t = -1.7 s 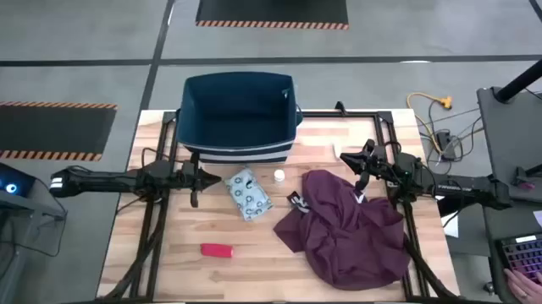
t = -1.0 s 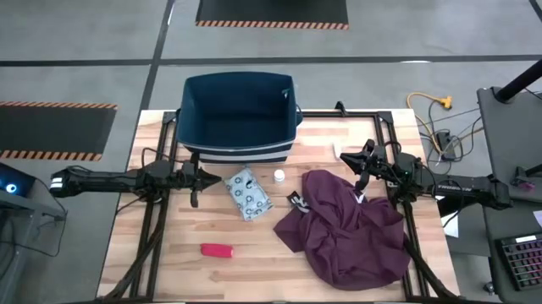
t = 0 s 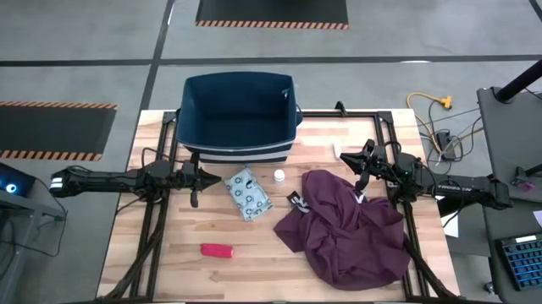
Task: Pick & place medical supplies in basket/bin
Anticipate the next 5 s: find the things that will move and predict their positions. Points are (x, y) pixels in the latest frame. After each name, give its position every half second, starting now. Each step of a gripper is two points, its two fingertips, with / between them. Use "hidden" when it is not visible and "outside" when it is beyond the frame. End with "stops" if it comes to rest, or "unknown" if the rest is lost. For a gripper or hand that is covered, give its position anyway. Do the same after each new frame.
white gauze roll: (337, 150) (337, 150) (337, 150) (337, 150) (337, 150) (337, 150) (337, 150) (340, 148) hidden (309, 104) (281, 113)
robot's right gripper: (340, 156)/(340, 155) (341, 154)/(341, 153) (343, 150)/(343, 150) (342, 135)/(344, 133) (329, 140)/(338, 138) (331, 144)/(340, 142) (330, 150)/(340, 149) (335, 148)/(337, 147) (325, 107)/(327, 107) (304, 104)/(306, 102) (273, 111)/(274, 109)

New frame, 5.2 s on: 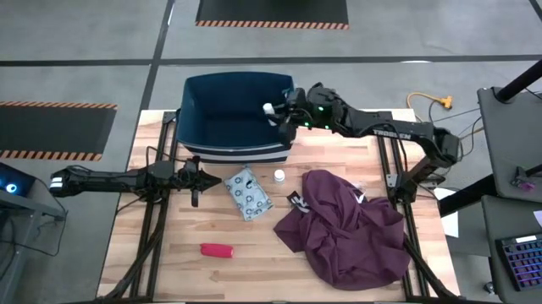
white gauze roll: (270, 114) (263, 126) (255, 138) stops
white pill bottle: (279, 177) (279, 177) (279, 177) (279, 177) (279, 177) (279, 177) (279, 177) (279, 177) (275, 166) (264, 128) (254, 111)
robot's right gripper: (266, 114)/(268, 110) (266, 119)/(271, 108) (276, 174)/(272, 158) (286, 193)/(284, 178) (279, 189)/(282, 173) (277, 184)/(281, 170) (273, 182)/(279, 170) (274, 179)/(278, 172) (272, 172)/(272, 164) (262, 126)/(266, 118) (242, 105)/(247, 98)

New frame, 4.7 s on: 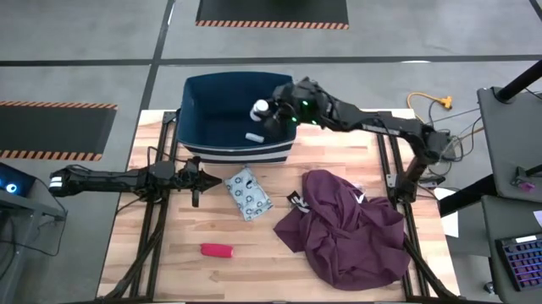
white pill bottle: (259, 110) (250, 112) (241, 114) (238, 120) (236, 126) (235, 131) stops
robot's right gripper: (255, 112)/(259, 105) (239, 110)/(244, 103) (236, 118)/(241, 112) (238, 121)/(243, 116) (233, 117)/(243, 107) (233, 111)/(240, 99) (274, 168)/(277, 150) (285, 198)/(296, 182) (251, 197)/(263, 185) (256, 183)/(267, 174) (248, 185)/(256, 173)

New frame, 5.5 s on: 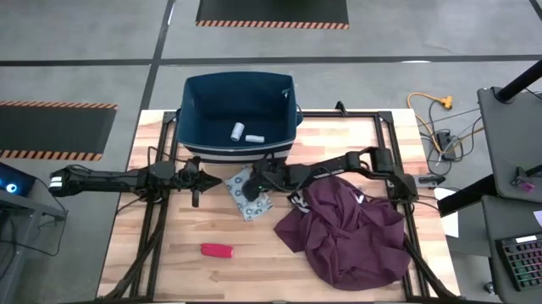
white pill bottle: (237, 132) (237, 132) (237, 132) (237, 132) (237, 132) (237, 132) (237, 132) (227, 131) (216, 131) stops
light blue patterned pouch: (248, 194) (250, 194) (248, 189) (247, 169) (252, 111) (253, 105) (258, 110) (260, 119) (260, 127) stops
robot's right gripper: (248, 181)/(260, 172) (252, 185)/(258, 181) (253, 193)/(253, 193) (254, 153)/(254, 153) (266, 96)/(266, 96) (263, 92)/(263, 92) (262, 94)/(265, 89) (264, 95)/(269, 86) (299, 145)/(300, 136) (328, 161)/(328, 159) (336, 165)/(336, 165)

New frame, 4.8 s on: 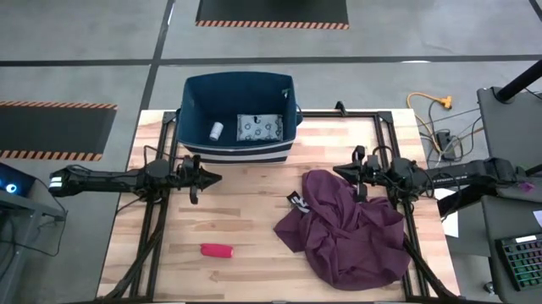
pink bandage roll: (217, 250) (217, 250) (217, 250) (217, 250) (217, 250) (217, 250) (217, 250) (225, 242) (273, 208) (267, 123) (233, 106)
robot's left gripper: (221, 178)/(221, 178) (215, 167)/(213, 174) (222, 170)/(220, 178) (254, 175)/(252, 187) (249, 220)/(244, 235) (228, 244)/(226, 259) (218, 243)/(218, 257) (220, 247)/(220, 255) (271, 220)/(272, 224) (265, 118)/(268, 121) (228, 100)/(230, 102)
robot's right gripper: (333, 169)/(333, 168) (337, 158)/(337, 158) stops

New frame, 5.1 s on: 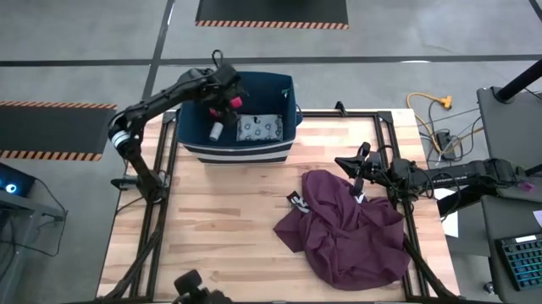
pink bandage roll: (225, 106) (220, 117) (226, 125) (229, 135) stops
robot's left gripper: (226, 105)/(227, 108) (220, 113)/(223, 119) (225, 101)/(234, 112) (267, 111)/(268, 120) (243, 167)/(242, 170) (217, 177)/(217, 177) (209, 181)/(209, 181) (209, 183)/(209, 183) (212, 184)/(212, 184) stops
robot's right gripper: (335, 159)/(335, 159) (337, 154)/(337, 154) (337, 154)/(337, 154) (337, 154)/(337, 154) (335, 161)/(335, 161) (335, 164)/(335, 164) (335, 172)/(335, 172) (332, 179)/(332, 179) (340, 183)/(340, 183) (343, 178)/(343, 178) (342, 178)/(342, 178)

